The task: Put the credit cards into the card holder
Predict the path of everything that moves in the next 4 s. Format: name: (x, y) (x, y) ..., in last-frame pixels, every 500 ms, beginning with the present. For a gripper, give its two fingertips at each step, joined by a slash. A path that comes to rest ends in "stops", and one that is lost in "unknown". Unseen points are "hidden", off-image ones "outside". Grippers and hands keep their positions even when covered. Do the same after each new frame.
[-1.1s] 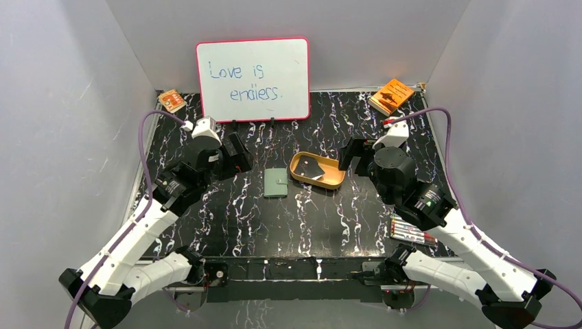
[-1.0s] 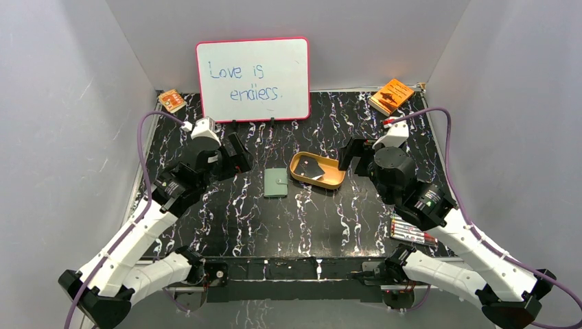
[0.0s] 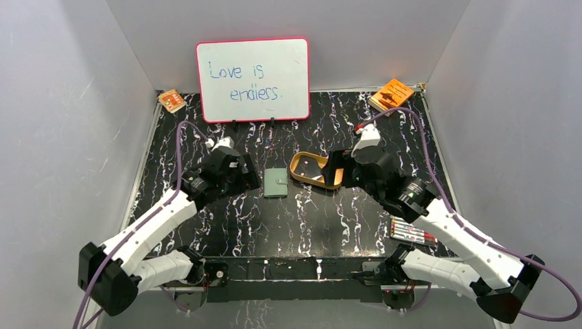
robot's left gripper: (238, 188)/(261, 181) (251, 189)/(269, 183) (257, 190)/(272, 185) (265, 190)/(273, 188) (263, 199)/(270, 197) (251, 202)/(264, 198) (245, 207)/(258, 202) stops
robot's right gripper: (322, 170)/(349, 167) (310, 190)/(334, 188) (309, 191)/(333, 189) (299, 199)/(319, 199) (292, 195)/(306, 200) (282, 189)/(298, 197) (280, 187)/(294, 194) (278, 188)/(288, 192) (280, 192)/(283, 194)

